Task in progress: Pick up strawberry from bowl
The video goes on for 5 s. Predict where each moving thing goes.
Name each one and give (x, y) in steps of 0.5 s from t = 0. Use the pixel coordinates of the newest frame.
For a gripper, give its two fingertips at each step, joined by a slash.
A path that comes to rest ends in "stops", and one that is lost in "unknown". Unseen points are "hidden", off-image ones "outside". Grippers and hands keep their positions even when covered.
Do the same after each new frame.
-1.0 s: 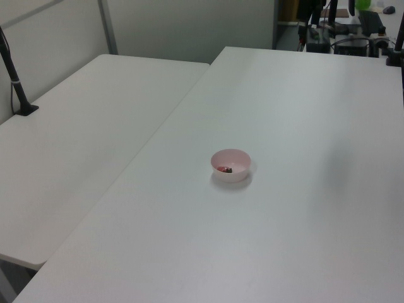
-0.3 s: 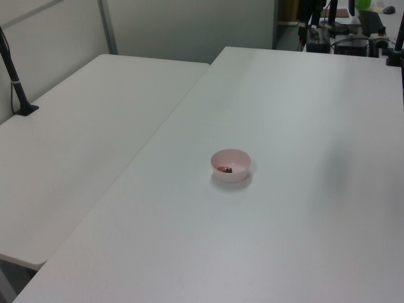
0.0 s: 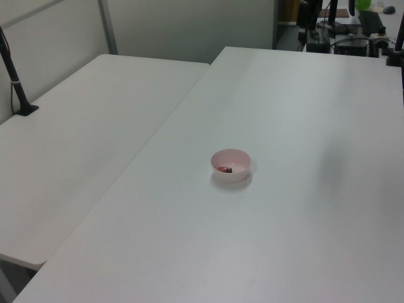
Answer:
red strawberry: (224, 172) (224, 172) (224, 172) (224, 172) (224, 172) (226, 171) (226, 164) (233, 136) (261, 103) (286, 98) (288, 112)
gripper: (311, 31)/(302, 42) (296, 68)/(293, 82) (267, 118)/(252, 134) (253, 146)/(228, 151) (242, 165)/(220, 167) (242, 172)/(220, 174) (231, 166)/(217, 167) (230, 146)/(216, 147) (265, 99)/(256, 104) (288, 101)/(283, 108) (288, 84)/(279, 94)

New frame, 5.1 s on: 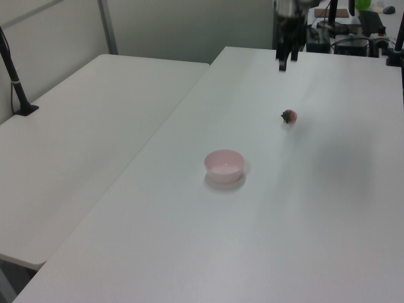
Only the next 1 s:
gripper: (294, 64)/(283, 73) (315, 22)/(301, 31) (317, 26)/(306, 35)

